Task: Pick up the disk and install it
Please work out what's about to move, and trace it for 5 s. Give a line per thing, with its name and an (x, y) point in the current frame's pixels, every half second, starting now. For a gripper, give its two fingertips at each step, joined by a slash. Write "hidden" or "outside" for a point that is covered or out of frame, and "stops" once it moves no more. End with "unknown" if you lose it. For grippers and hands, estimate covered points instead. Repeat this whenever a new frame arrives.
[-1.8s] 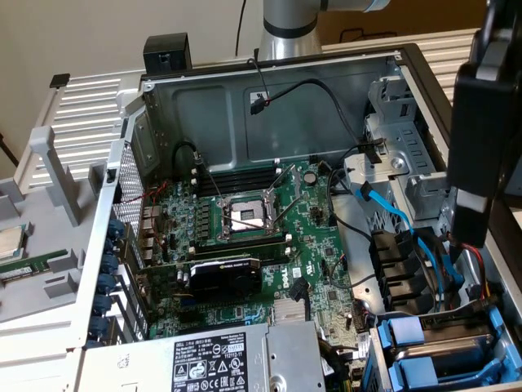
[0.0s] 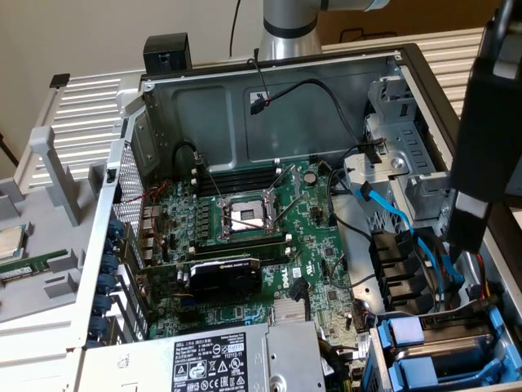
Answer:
black two-finger gripper: (463, 249)/(468, 198) (468, 257)/(471, 200) (473, 258)/(475, 200) (478, 259)/(480, 200) (485, 261)/(484, 199) (490, 259)/(484, 195) (494, 255)/(483, 191) (497, 251)/(482, 187) (500, 251)/(481, 185) (503, 255)/(481, 188) (505, 262)/(483, 193)

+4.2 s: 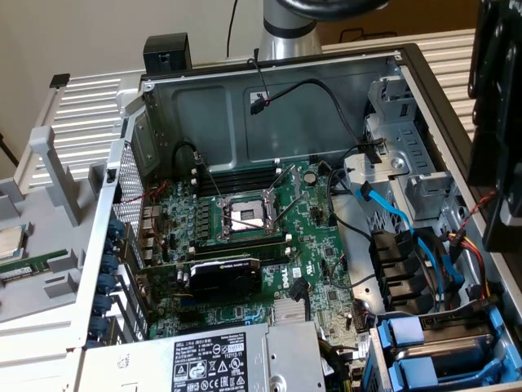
black two-finger gripper: (501, 251)/(480, 185) (504, 258)/(482, 190) (506, 263)/(484, 194) (507, 263)/(483, 193) (511, 262)/(482, 193) (514, 261)/(480, 193) (517, 259)/(479, 194) (520, 258)/(477, 196) (520, 262)/(476, 202) (520, 272)/(476, 215) (520, 279)/(475, 226)

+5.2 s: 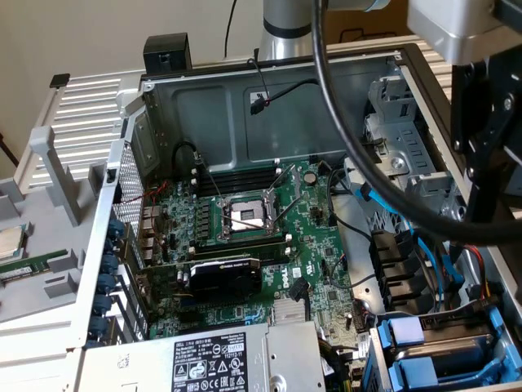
black two-finger gripper: (520, 282)/(475, 230) (520, 284)/(475, 235) (520, 287)/(475, 240) (520, 290)/(475, 245) (520, 292)/(475, 248) (520, 290)/(476, 246) (520, 283)/(478, 236) (520, 280)/(480, 231) (520, 280)/(483, 231) (520, 290)/(486, 243) (520, 299)/(485, 253)

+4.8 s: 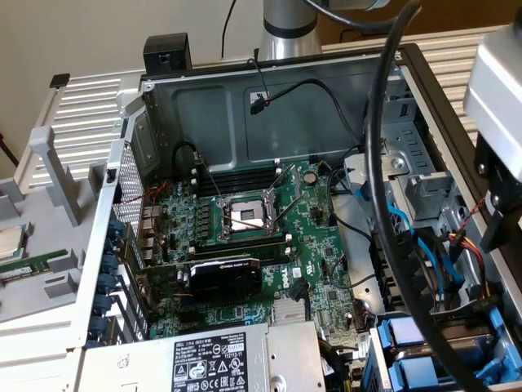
black two-finger gripper: (520, 296)/(486, 250) (520, 303)/(484, 257) (519, 310)/(480, 263) (513, 316)/(475, 270) (507, 322)/(470, 277) (502, 328)/(465, 283) (498, 332)/(462, 287) (494, 335)/(460, 292) (491, 338)/(457, 296) (488, 339)/(455, 298) (485, 338)/(454, 298)

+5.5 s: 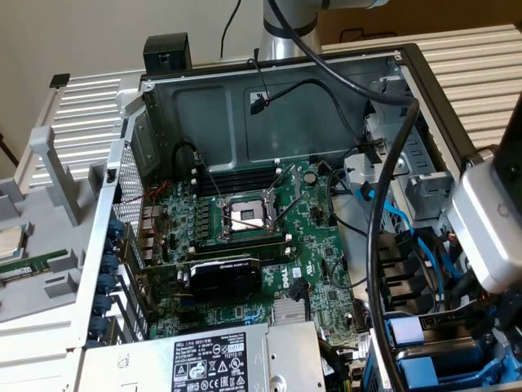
black two-finger gripper: (481, 337)/(452, 298) (478, 336)/(451, 296) (474, 334)/(450, 294) (470, 333)/(449, 293) (465, 331)/(449, 293) (462, 330)/(448, 291) stops

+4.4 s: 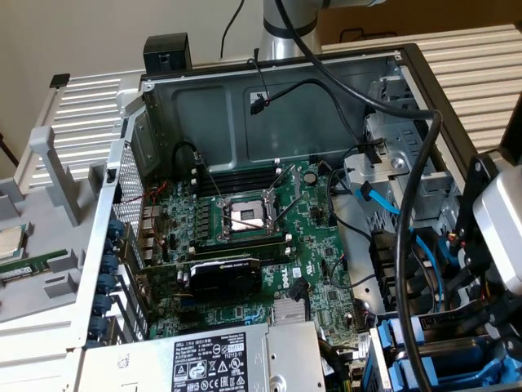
black two-finger gripper: (459, 329)/(449, 288) (459, 329)/(449, 288) (457, 323)/(450, 294) (455, 318)/(450, 298) stops

